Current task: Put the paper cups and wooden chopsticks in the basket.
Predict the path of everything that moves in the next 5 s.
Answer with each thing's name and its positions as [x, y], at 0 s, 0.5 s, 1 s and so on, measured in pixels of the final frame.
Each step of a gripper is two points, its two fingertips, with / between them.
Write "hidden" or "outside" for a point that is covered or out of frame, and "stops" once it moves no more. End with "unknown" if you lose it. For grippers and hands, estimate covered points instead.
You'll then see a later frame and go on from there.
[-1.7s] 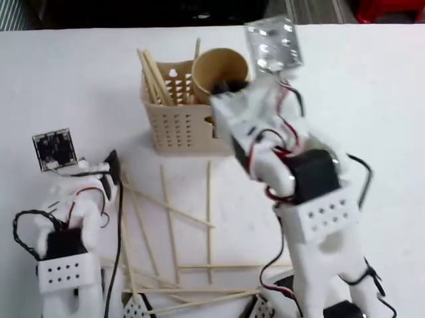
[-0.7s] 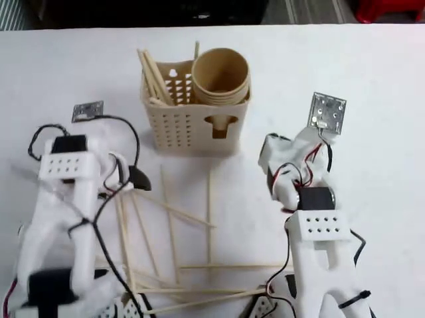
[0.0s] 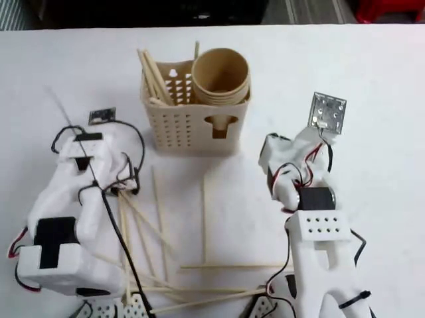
wooden chopstick: [139, 213] [132, 209] [124, 204] [116, 190] [118, 151] [133, 102] [149, 62] [165, 63] [182, 88] stops
wooden chopstick: [139, 224] [135, 224] [131, 223] stops
wooden chopstick: [124, 244] [121, 238] [118, 233] [116, 231] [116, 231] [116, 231] [116, 231] [116, 231] [116, 230] [113, 228] [114, 227]
left gripper: [113, 195]/[135, 193] [112, 186]/[127, 184] [111, 177]/[119, 176] [105, 154]/[111, 152] [108, 107]/[114, 106] [123, 61]/[129, 60] [139, 28]/[147, 26] [149, 32]/[161, 29] [106, 48]/[137, 42] [72, 123]/[100, 118] [95, 179]/[118, 177]

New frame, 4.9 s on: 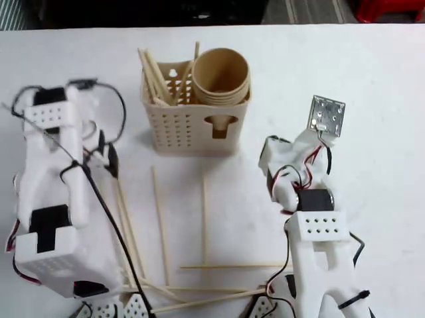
wooden chopstick: [129, 223] [129, 218] [129, 214] [129, 209] [132, 195] [146, 195] [149, 195] stops
wooden chopstick: [121, 209] [122, 209] [122, 209] [123, 209] [115, 162] [125, 97] [145, 68] [168, 68] [187, 95] stops
wooden chopstick: [113, 228] [116, 223] [119, 218] [122, 213] [121, 209] [123, 210] stops
left gripper: [93, 179]/[117, 177] [102, 181]/[121, 180] [112, 183]/[124, 182] [122, 185]/[128, 185] [112, 130]/[121, 129] [118, 58]/[126, 56] [135, 32]/[143, 30] [138, 27]/[153, 25] [114, 52]/[147, 48] [101, 127]/[137, 125] [116, 163]/[153, 164]

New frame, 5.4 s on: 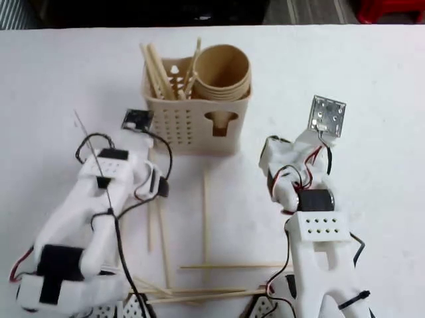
wooden chopstick: [162, 227] [131, 216] [135, 213] [134, 213] [134, 213] [134, 213] [133, 212] [123, 207] [121, 199] [134, 200] [139, 203]
wooden chopstick: [149, 195] [135, 196] [132, 195] [131, 195] [131, 195] [131, 195] [131, 195] [130, 193] stops
wooden chopstick: [124, 210] [124, 210] [122, 210] [121, 210] [121, 210] [121, 210] [120, 209] [116, 203] [115, 170] [127, 92] [142, 40]
left gripper: [127, 192]/[166, 195] [133, 193]/[141, 193] [131, 192]/[139, 192] [125, 185]/[135, 185] [118, 193]/[147, 194] [118, 198]/[148, 199] [120, 197]/[144, 198] [118, 186]/[130, 186] [115, 152]/[122, 151] [125, 76]/[134, 73] [133, 7]/[148, 4]

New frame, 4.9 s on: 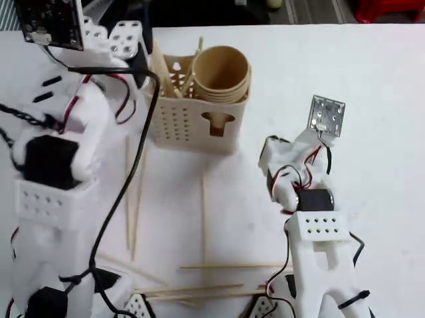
wooden chopstick: [205, 222] [205, 222] [205, 222] [205, 222] [205, 222] [205, 222] [205, 222] [205, 222] [205, 222] [205, 210] [206, 210]
wooden chopstick: [244, 266] [244, 266] [244, 266] [244, 266] [244, 266] [244, 266] [244, 266] [244, 266] [242, 266] [213, 254] [210, 251]
wooden chopstick: [136, 36] [165, 53] [184, 67] [189, 72] stops
wooden chopstick: [183, 289] [183, 289] [183, 289] [183, 289] [183, 289] [183, 289] [183, 289] [183, 289] [183, 287] [189, 259] [192, 226]
left gripper: [131, 8]/[144, 3] [140, 5]/[166, 5] [94, 38]/[126, 38] [50, 102]/[76, 97] [49, 151]/[68, 144] [48, 171]/[65, 164] [40, 180]/[55, 173] stops
right gripper: [269, 138]/[278, 137] [269, 138]/[278, 137] [269, 138]/[278, 137] [257, 143]/[269, 142] [222, 196]/[233, 187] [198, 250]/[205, 227] [188, 285]/[191, 248] [191, 292]/[193, 253] [195, 287]/[198, 264] [199, 263]/[203, 254] [192, 229]/[198, 222]

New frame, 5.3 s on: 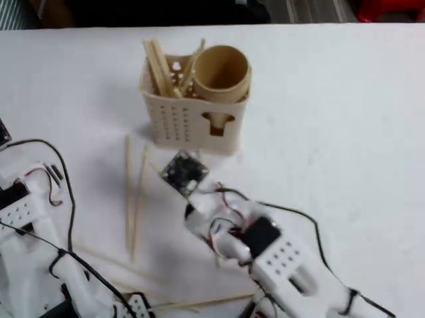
wooden chopstick: [184, 89] [184, 89] [184, 89] [186, 91] [189, 95] stops
wooden chopstick: [195, 205] [166, 122] [161, 63] [178, 60] [189, 93] [190, 99] stops
left gripper: [39, 182]/[53, 175] [39, 182]/[53, 175] [39, 182]/[53, 175] [39, 182]/[53, 175] [38, 179]/[52, 172] [37, 174]/[49, 170] [80, 192]/[91, 190] [96, 210]/[106, 210] [97, 214]/[108, 214] stops
right gripper: [188, 208]/[195, 201] [168, 140]/[177, 136] [160, 78]/[169, 75] [169, 49]/[184, 43] [187, 88]/[212, 75] [219, 165]/[243, 150] [214, 202]/[233, 187] [202, 206]/[223, 192] [197, 227]/[216, 212] [193, 255]/[209, 237] [199, 252]/[204, 246]

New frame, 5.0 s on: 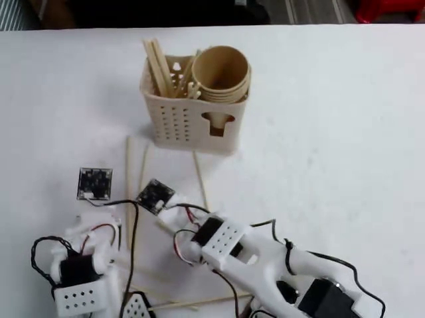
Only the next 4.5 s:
wooden chopstick: [209, 254] [211, 251] [204, 236] [204, 223] [205, 185] [201, 129] [185, 62] [171, 50] [176, 66] [181, 79]
right gripper: [199, 252]/[204, 246] [199, 245]/[204, 239] [184, 223]/[190, 217] [181, 211]/[189, 206] [191, 174]/[200, 168] [194, 120]/[204, 115] [178, 51]/[189, 47] [163, 37]/[175, 34] [175, 72]/[190, 66] [187, 116]/[205, 107]

